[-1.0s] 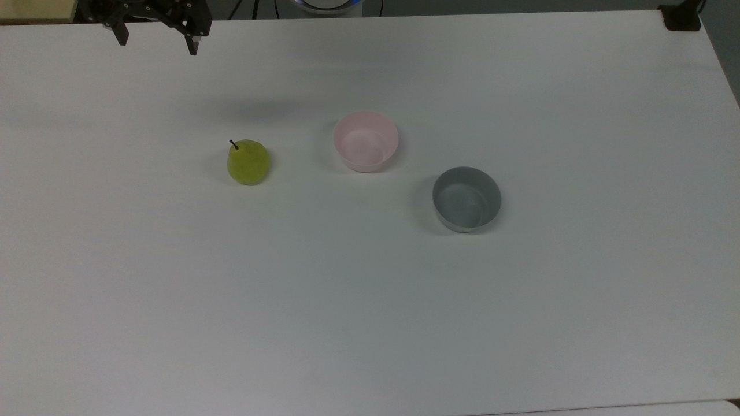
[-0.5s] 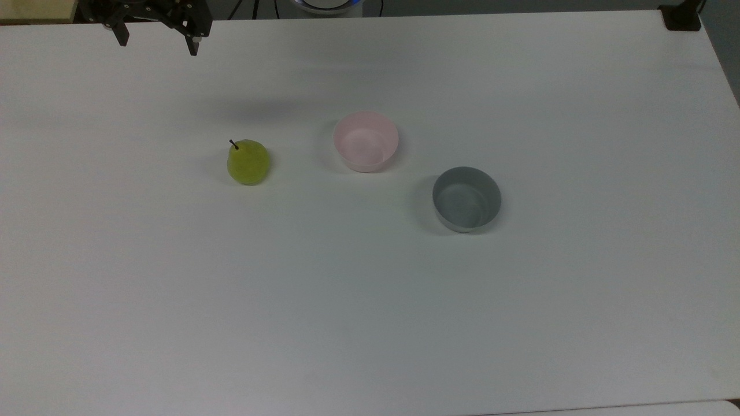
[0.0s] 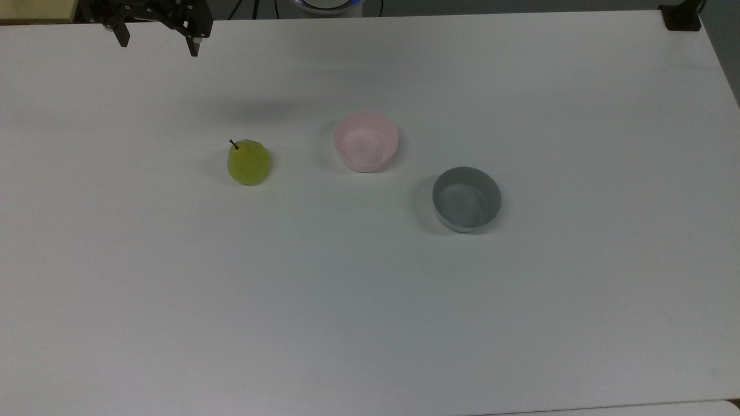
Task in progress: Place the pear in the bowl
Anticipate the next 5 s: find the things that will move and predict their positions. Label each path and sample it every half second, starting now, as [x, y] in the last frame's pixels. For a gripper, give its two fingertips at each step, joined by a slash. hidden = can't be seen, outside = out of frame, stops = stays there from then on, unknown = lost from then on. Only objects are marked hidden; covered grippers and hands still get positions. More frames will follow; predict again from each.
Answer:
green pear: [249, 162] [249, 162] [249, 162] [249, 162] [249, 162] [249, 162] [249, 162] [245, 161] [241, 161] [241, 161] [256, 148]
gripper: [128, 43]/[192, 52] [128, 43]/[193, 52] [148, 55]/[212, 62] [155, 64]/[218, 70] [187, 89]/[248, 91] [195, 134]/[250, 136] [198, 152]/[251, 154] [206, 156]/[257, 157] [210, 163]/[259, 164] [220, 166]/[256, 168] [211, 134]/[250, 137]

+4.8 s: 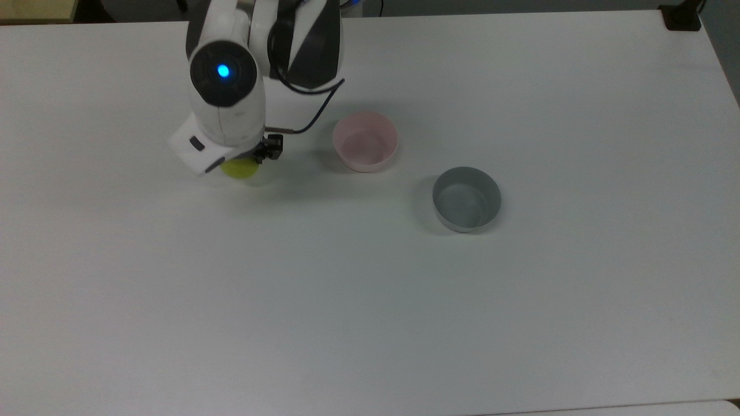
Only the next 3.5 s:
green pear: [239, 156] [275, 140] [316, 124] [364, 116] hidden hidden hidden [364, 147]
gripper: [219, 160]/[256, 162] [207, 122]/[248, 125] [298, 124]/[337, 123] [344, 119]/[380, 116] [343, 140]/[377, 137] [343, 145]/[382, 141] [339, 144]/[387, 140] [290, 114]/[349, 115]

